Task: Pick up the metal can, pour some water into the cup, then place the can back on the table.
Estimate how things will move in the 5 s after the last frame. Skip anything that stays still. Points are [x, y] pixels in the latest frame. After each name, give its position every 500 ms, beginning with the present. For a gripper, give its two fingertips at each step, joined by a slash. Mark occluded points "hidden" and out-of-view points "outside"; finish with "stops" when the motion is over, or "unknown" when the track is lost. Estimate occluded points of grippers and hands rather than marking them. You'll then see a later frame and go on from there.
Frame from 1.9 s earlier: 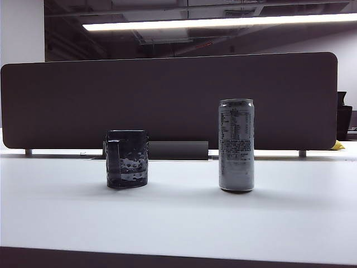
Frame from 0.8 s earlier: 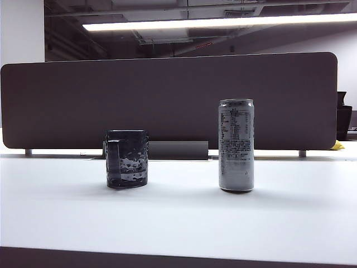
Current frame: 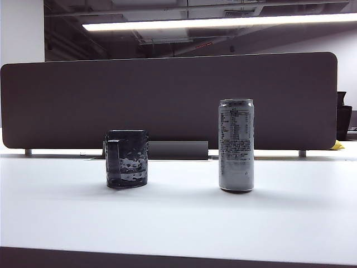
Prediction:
robot's right gripper: outside [348, 6]/outside [302, 22]/[350, 40] [246, 82]/[292, 87] [216, 112]/[259, 114] [206, 121]/[248, 122] [209, 120]/[250, 121] [210, 124]/[251, 124] stops

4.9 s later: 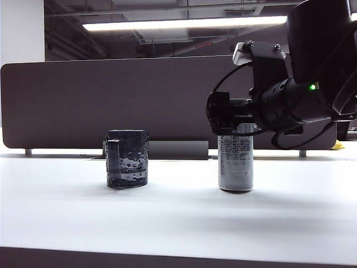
tall silver metal can: [235, 146] [237, 146] [237, 142] [212, 113] [180, 106] [168, 107] [160, 110] [156, 113] [160, 110] stops
robot's right gripper: [210, 124]/[251, 124] [215, 124]/[246, 124] [219, 123]/[242, 123] [196, 92]/[218, 91] [162, 88]/[181, 85] [144, 94]/[162, 88] [140, 100]/[155, 89] [136, 108]/[149, 94] [139, 108]/[151, 92] stops

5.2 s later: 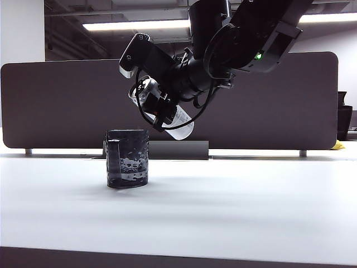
tall silver metal can: [161, 108] [157, 107] [155, 106] stops
robot's right gripper: [141, 109]/[150, 91] [138, 109]/[147, 90] [135, 110]/[143, 90] [135, 110]/[142, 89] [134, 110]/[140, 89] [137, 111]/[142, 89] [137, 112]/[141, 90] [135, 112]/[138, 90] stops

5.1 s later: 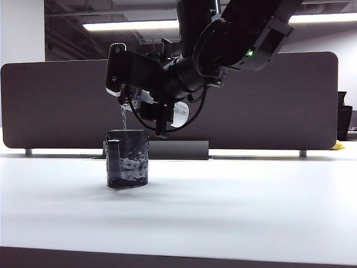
tall silver metal can: [153, 105] [153, 105] [153, 105] [153, 104] [158, 97] [178, 77] [198, 89] [210, 116] [224, 141] [226, 146] [226, 146]
robot's right gripper: [135, 113]/[137, 89] [135, 113]/[137, 89] [135, 113]/[137, 89] [134, 111]/[139, 89] [137, 96]/[149, 77] [157, 67]/[175, 57] [178, 73]/[196, 70] [191, 99]/[210, 100] [210, 120]/[230, 122] [208, 124]/[228, 124] [202, 127]/[233, 126]

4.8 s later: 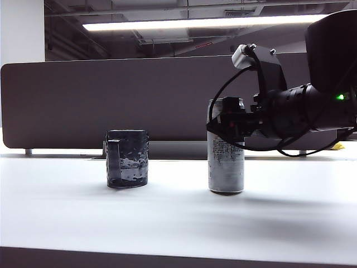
robot's right gripper: [206, 128]/[230, 127] [200, 102]/[234, 103] [222, 3]/[249, 10] outside outside outside outside outside outside outside outside

